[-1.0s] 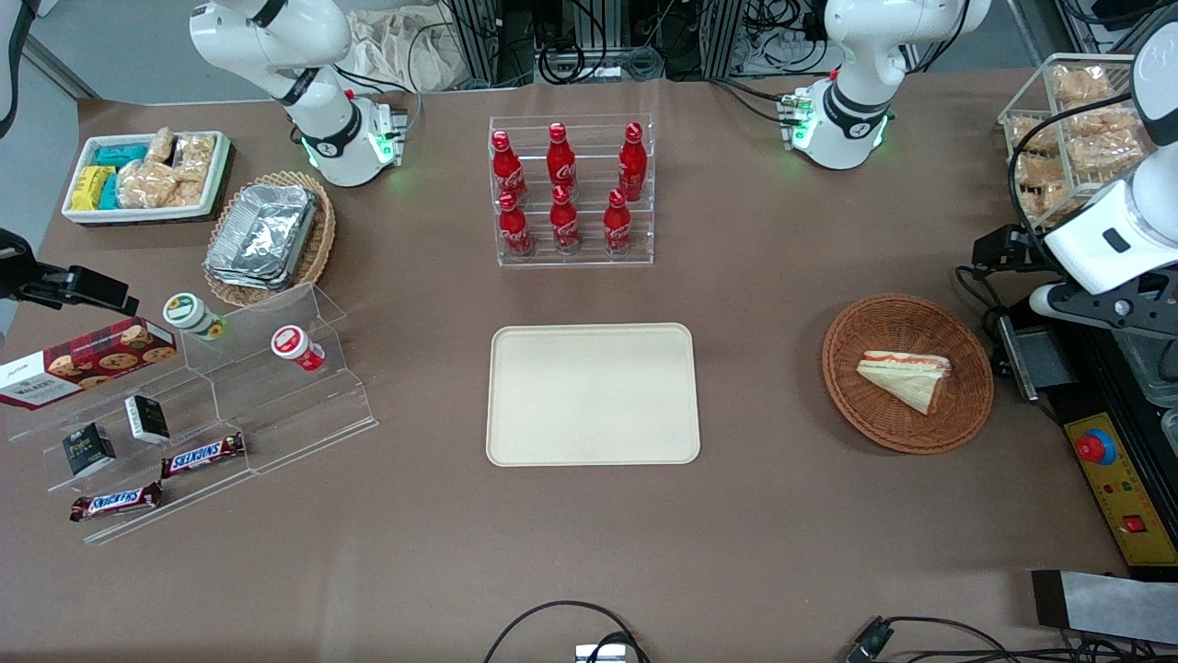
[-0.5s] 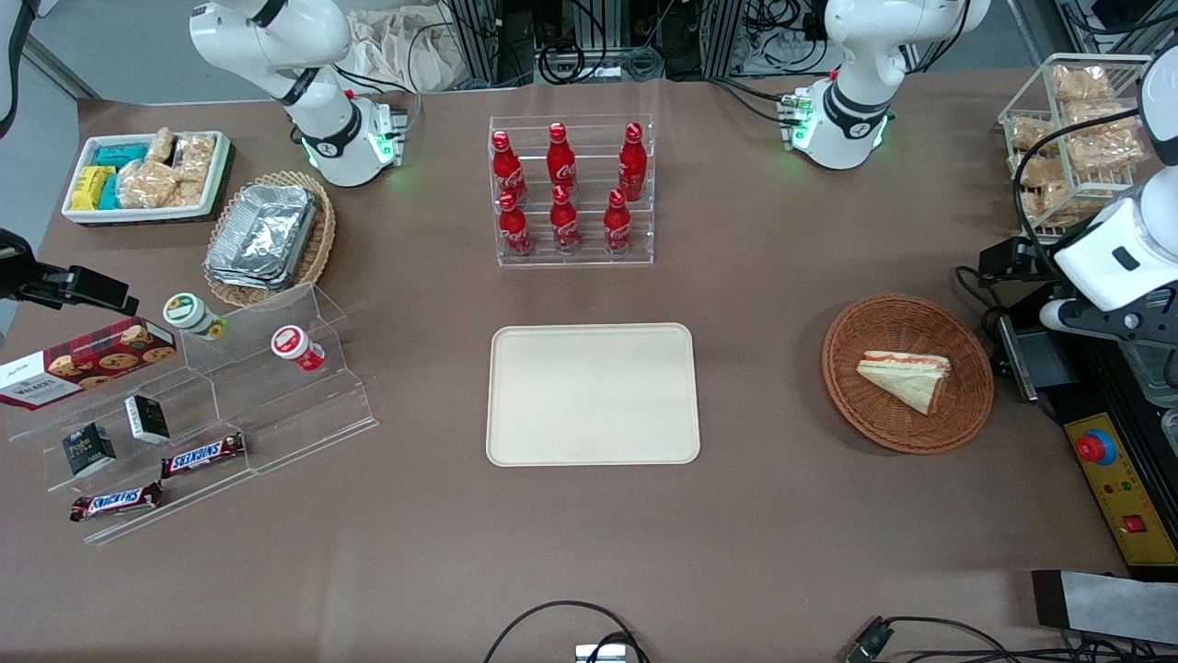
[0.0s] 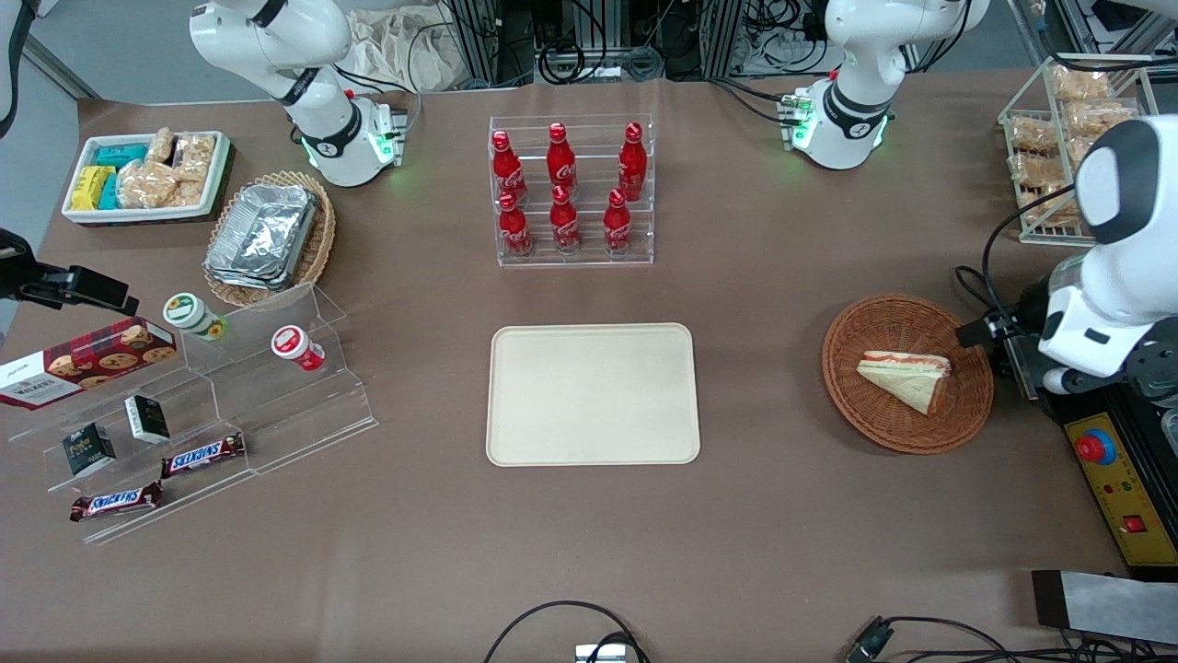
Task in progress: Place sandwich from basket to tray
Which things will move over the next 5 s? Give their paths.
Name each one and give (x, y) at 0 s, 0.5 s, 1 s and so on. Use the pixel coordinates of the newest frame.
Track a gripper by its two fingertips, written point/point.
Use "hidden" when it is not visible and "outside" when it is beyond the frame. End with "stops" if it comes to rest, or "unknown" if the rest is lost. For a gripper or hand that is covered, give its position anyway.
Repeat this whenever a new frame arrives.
wrapped triangular sandwich: (907, 378) (907, 378) (907, 378) (906, 378) (901, 379) (908, 379) (861, 369) (788, 359) hidden hidden hidden
gripper: (962, 339)/(1021, 319) (933, 369)/(973, 338) (926, 381)/(959, 347) (914, 388)/(941, 351) (908, 393)/(919, 376) (922, 390)/(929, 381) (899, 372)/(911, 367) (722, 371)/(734, 370) (664, 380)/(674, 379) (648, 391)/(681, 388) (729, 396)/(788, 380)

